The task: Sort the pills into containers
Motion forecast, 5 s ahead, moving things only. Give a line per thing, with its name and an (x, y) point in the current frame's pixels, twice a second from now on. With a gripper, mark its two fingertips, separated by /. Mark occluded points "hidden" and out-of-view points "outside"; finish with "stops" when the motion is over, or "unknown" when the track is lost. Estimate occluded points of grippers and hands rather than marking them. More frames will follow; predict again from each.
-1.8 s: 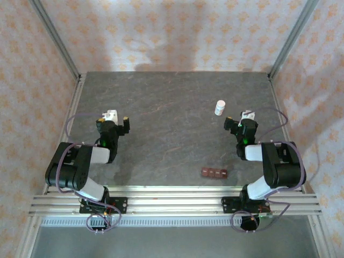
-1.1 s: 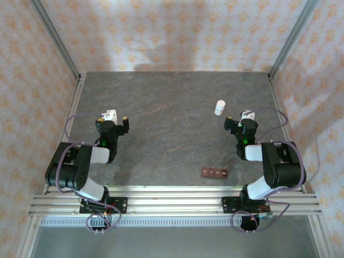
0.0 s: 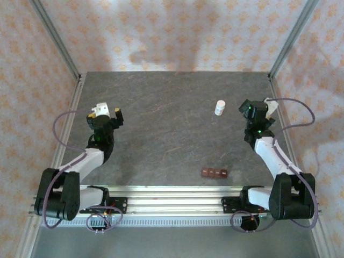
dark red pill organizer: (214, 173) (214, 173) (214, 173) (214, 173) (212, 173) (204, 172) (198, 171) (189, 167) (182, 163) (181, 162) (181, 157)
robot's left gripper: (95, 114)/(115, 110) (110, 99)/(128, 91) (134, 113)/(152, 109) (135, 111)/(154, 107) (138, 110)/(156, 107) (138, 111)/(156, 107) (138, 109)/(157, 106) stops
robot's right gripper: (250, 103)/(266, 116) (235, 123)/(249, 133) (221, 152)/(238, 161) (212, 165)/(230, 172) (208, 166)/(226, 174) (200, 166)/(217, 174) (191, 169)/(209, 176) (180, 163)/(197, 170) (170, 154)/(187, 161) (178, 159)/(196, 167) (163, 164)/(180, 169)

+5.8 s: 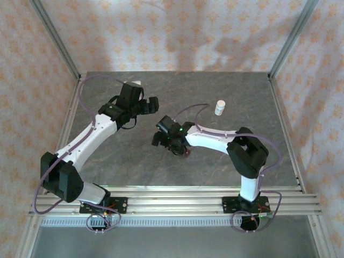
dark red pill organizer: (179, 148) (179, 148) (179, 148) (179, 148) (179, 148) (179, 148) (179, 148) (179, 148) (179, 148) (180, 145) (180, 130)
robot's left gripper: (134, 104)/(154, 102) (129, 104)/(149, 100) (134, 110)/(152, 104) (137, 113)/(155, 107) (138, 113)/(156, 107) (139, 114)/(156, 108) (140, 114)/(157, 108) (141, 114)/(158, 108) (142, 114)/(158, 108) (143, 116)/(159, 109) (154, 115)/(165, 105)
robot's right gripper: (156, 144)/(173, 149) (167, 136)/(187, 136) (180, 150)/(194, 143) (180, 156)/(191, 149) (181, 155)/(190, 150) (180, 156)/(189, 150) (180, 155)/(190, 149) (177, 153)/(188, 147) (177, 152)/(186, 148) (180, 152)/(185, 150) (178, 131)/(184, 130)

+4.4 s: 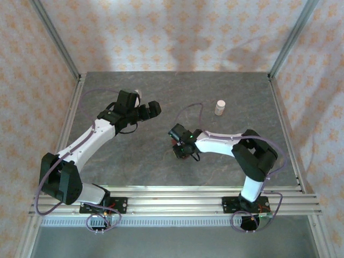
dark red pill organizer: (180, 148) (181, 132) (176, 123) (177, 123) (177, 122) (178, 125) (180, 132) (183, 141) (183, 142) (187, 141) (189, 137)
robot's left gripper: (142, 115)/(158, 109) (151, 117)/(163, 107) (166, 111)/(174, 99) (170, 113)/(178, 101) (172, 111)/(180, 99) (178, 107)/(185, 95) (155, 107)/(166, 95) (152, 112)/(164, 101) stops
robot's right gripper: (179, 152)/(185, 149) (179, 136)/(185, 134) (174, 126)/(180, 125) (173, 126)/(180, 125) (174, 126)/(180, 125) (174, 127)/(180, 126) (177, 136)/(183, 135) (181, 146)/(186, 144) (179, 147)/(190, 142) (187, 150)/(201, 145) (197, 141)/(211, 138)

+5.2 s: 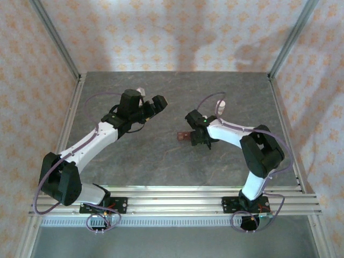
robot's left gripper: (152, 112)/(165, 102) (153, 111)/(171, 110) (154, 122)/(172, 130) (159, 128)/(175, 138) (163, 131)/(178, 142) (164, 129)/(179, 140) (160, 118)/(176, 128) (158, 120)/(173, 128) (159, 114)/(176, 121) (151, 118)/(170, 122) (150, 116)/(169, 119)
robot's right gripper: (198, 140)/(212, 137) (199, 132)/(214, 133) (196, 133)/(210, 135) (194, 133)/(208, 135) (194, 133)/(208, 135) (193, 133)/(207, 135) (193, 133)/(207, 135) (193, 133)/(206, 136) (192, 131)/(206, 134) (190, 132)/(202, 135) (185, 128)/(198, 132)

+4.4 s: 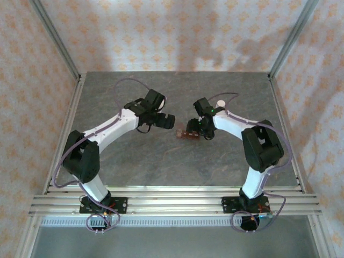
white pill bottle: (220, 108) hidden hidden hidden (220, 108) (220, 108) (220, 108) (220, 108) (219, 108) (219, 108) (207, 101)
robot's left gripper: (152, 118)/(170, 122) (151, 115)/(169, 118) (148, 115)/(167, 118) (141, 111)/(161, 112) (141, 107)/(161, 108) (144, 100)/(164, 100) (149, 99)/(168, 99) (150, 100)/(169, 100) (151, 101)/(170, 101) (154, 102)/(172, 102) (154, 103)/(172, 104)
robot's right gripper: (190, 131)/(203, 134) (186, 129)/(199, 133) (186, 128)/(198, 132) (190, 96)/(209, 100) (204, 98)/(223, 102) (212, 99)/(228, 103) (213, 101)/(227, 105) (214, 103)/(224, 106) (216, 105)/(224, 107) (216, 106)/(223, 108) (205, 98)/(212, 100)

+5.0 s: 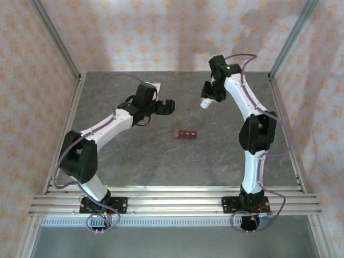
white pill bottle: (207, 101) (196, 103) (184, 104) (179, 105) stops
robot's left gripper: (154, 103)/(172, 104) (160, 101)/(176, 108) (166, 100)/(179, 111) (171, 103)/(180, 113) (174, 102)/(181, 111) (175, 105)/(181, 112) (175, 107)/(181, 113) (176, 107)/(181, 112) stops
robot's right gripper: (205, 98)/(212, 100) (192, 88)/(199, 91) (181, 100)/(187, 102) (176, 103)/(182, 105) (175, 105)/(181, 107) (175, 105)/(181, 107) (175, 105)/(181, 106) (175, 105)/(181, 106) (175, 105)/(182, 106) (182, 93)/(194, 99) (194, 89)/(205, 98)

